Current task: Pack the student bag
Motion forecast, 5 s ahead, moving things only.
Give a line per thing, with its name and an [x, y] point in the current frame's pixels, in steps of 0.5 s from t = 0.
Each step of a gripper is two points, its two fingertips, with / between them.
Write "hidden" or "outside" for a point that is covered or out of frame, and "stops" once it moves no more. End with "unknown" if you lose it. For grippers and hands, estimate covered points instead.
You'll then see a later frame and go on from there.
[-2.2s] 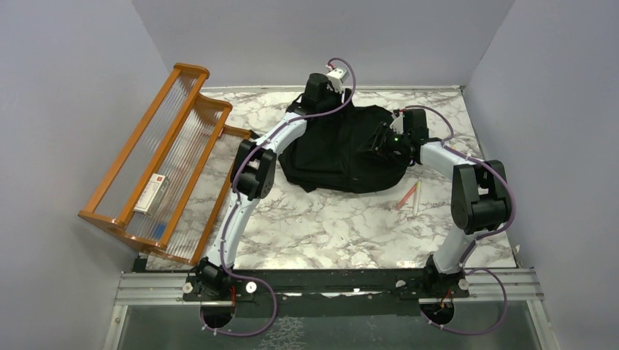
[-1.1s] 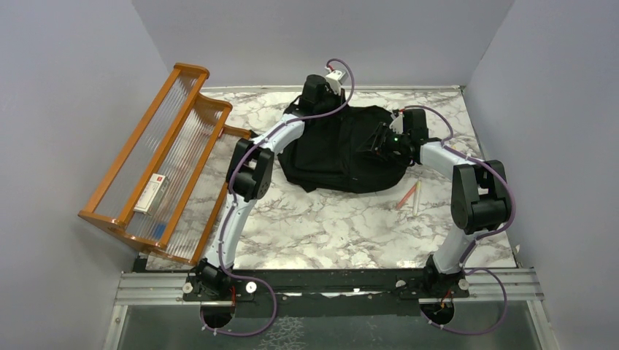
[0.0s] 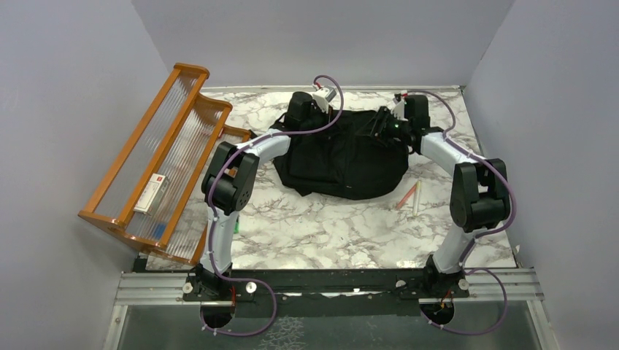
robot's left gripper: [341, 129]/[341, 129] [342, 129]/[342, 129] [345, 123]/[345, 123] [340, 128]/[340, 128] [334, 136]/[334, 136] [338, 128]/[338, 128] [317, 135]/[322, 136] [315, 132]/[321, 133] [315, 131]/[321, 133] [318, 123]/[327, 125] [330, 125]/[340, 130]
robot's right gripper: [357, 134]/[364, 139] [348, 122]/[355, 127] [346, 126]/[349, 127] [349, 128]/[349, 128] [348, 128]/[348, 128] [349, 129]/[349, 129] [344, 127]/[352, 130] [328, 139]/[338, 140] [337, 143]/[338, 143] [344, 141]/[344, 141] [350, 141]/[350, 141]

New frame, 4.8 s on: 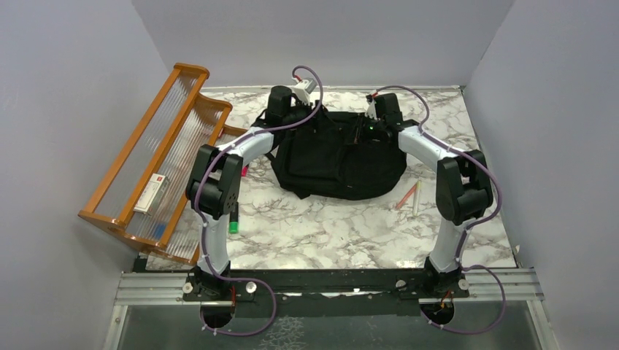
robot's left gripper: [324, 121]/[335, 125] [329, 122]/[339, 132] [336, 105]/[346, 116] [342, 118]/[352, 128] [341, 118]/[348, 124] [346, 121]/[346, 122] [344, 119]/[344, 119] [342, 113]/[342, 113] [344, 114]/[351, 122] [346, 120]/[352, 127] [345, 123]/[346, 125]

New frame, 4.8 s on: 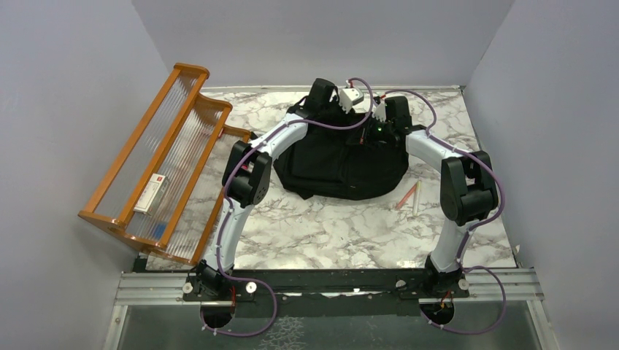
robot's left gripper: [345, 122]/[348, 127] [344, 121]/[344, 121] [330, 128]/[335, 134] [340, 121]/[344, 131] [347, 120]/[350, 134] [352, 123]/[354, 132] [355, 125]/[355, 125] [348, 130]/[348, 130] [340, 130]/[340, 130] [339, 135]/[339, 135] [339, 137]/[339, 137]
robot's right gripper: [348, 143]/[348, 143] [348, 143]/[348, 143] [348, 144]/[348, 144] [348, 144]/[348, 144] [348, 144]/[348, 144] [348, 144]/[348, 144] [348, 144]/[348, 144] [348, 144]/[348, 144] [348, 143]/[348, 143] [347, 141]/[347, 141] [344, 120]/[351, 123]

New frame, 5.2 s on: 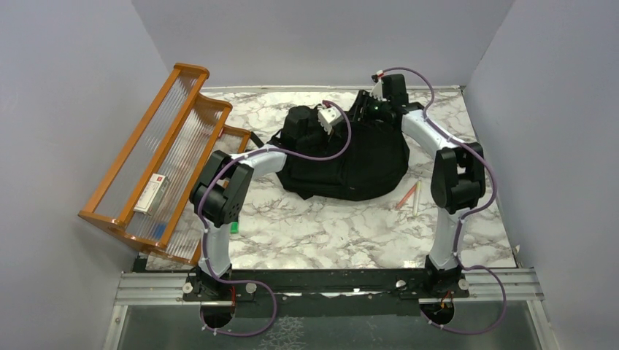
robot's left gripper: [342, 138]/[342, 138] [350, 134]/[350, 134] [352, 135]/[352, 135] [347, 144]/[347, 144] [348, 167]/[348, 167] [338, 126]/[347, 132] [340, 135]/[349, 134] [346, 141]/[353, 139] [345, 143]/[349, 142] [345, 141]/[345, 141] [341, 140]/[341, 140]

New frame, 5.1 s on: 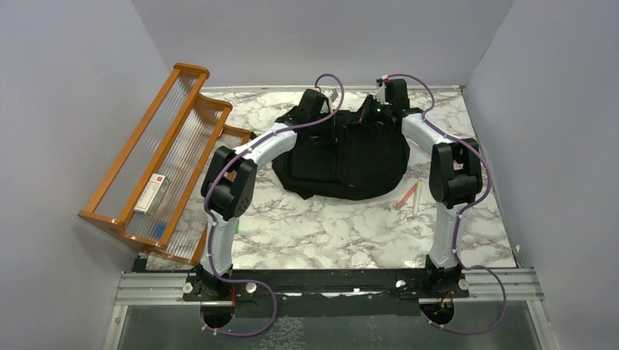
robot's left gripper: [341, 140]/[341, 140] [338, 142]/[344, 143] [332, 128]/[342, 129] [338, 127]/[344, 127] [340, 150]/[344, 151] [342, 150]/[345, 151] [344, 151]/[347, 152] [347, 156]/[350, 157] [341, 151]/[346, 152] [322, 131]/[327, 131] [326, 128]/[332, 127]
robot's right gripper: [348, 123]/[348, 123] [348, 123]/[348, 123] [347, 123]/[347, 123] [348, 120]/[353, 122] [346, 126]/[351, 128] [344, 131]/[347, 133] [345, 133]/[345, 133] [345, 127]/[345, 127] [345, 129]/[345, 129] [337, 136]/[337, 136] [340, 155]/[340, 155]

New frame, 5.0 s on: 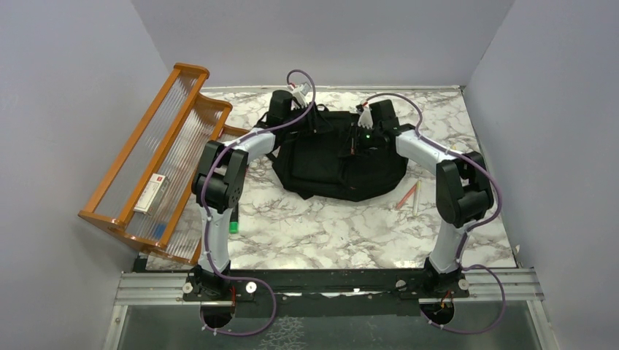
robot's left gripper: [326, 128]/[332, 128] [327, 129]/[334, 128] [332, 129]/[343, 125] [339, 130]/[350, 127] [336, 135]/[348, 132] [338, 135]/[345, 134] [338, 131]/[338, 131] [338, 130]/[338, 130] [334, 142]/[334, 142] [335, 142]/[335, 142] [338, 121]/[338, 121]
robot's right gripper: [340, 155]/[340, 155] [344, 155]/[344, 155] [351, 147]/[353, 148] [352, 148]/[355, 149] [353, 149]/[355, 150] [353, 150]/[355, 150] [354, 150]/[355, 150] [353, 149]/[355, 150] [345, 131]/[352, 133] [343, 132]/[351, 133] [342, 140]/[354, 140]

